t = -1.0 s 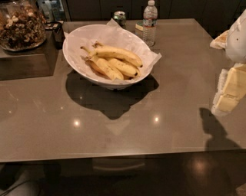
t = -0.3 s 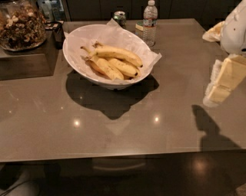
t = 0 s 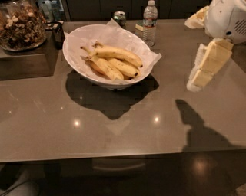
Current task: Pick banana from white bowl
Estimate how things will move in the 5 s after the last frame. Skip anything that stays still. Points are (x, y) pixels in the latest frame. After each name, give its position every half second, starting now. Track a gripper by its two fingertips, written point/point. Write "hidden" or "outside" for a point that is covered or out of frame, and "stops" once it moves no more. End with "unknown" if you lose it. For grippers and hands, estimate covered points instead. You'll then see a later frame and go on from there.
robot gripper: (191, 88)/(186, 24) (175, 73)/(171, 11) (174, 71)/(174, 10) (165, 68)/(166, 14) (157, 65)/(157, 18) (148, 61)/(149, 19) (139, 54)/(142, 17) (130, 49)/(132, 19) (126, 46)/(128, 27) (121, 52)/(126, 32) (117, 55)/(123, 37)

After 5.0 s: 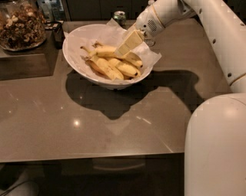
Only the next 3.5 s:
yellow banana: (117, 54) (117, 54) (117, 54) (119, 53) (122, 50) (125, 46) (134, 42) (142, 39)
robot gripper: (117, 55)/(123, 37) (116, 60)/(122, 42) (115, 63)/(121, 46) (116, 62)/(123, 47) (120, 57)/(126, 42) (123, 52)/(130, 38) (133, 48)/(138, 34) (141, 46)/(145, 31)

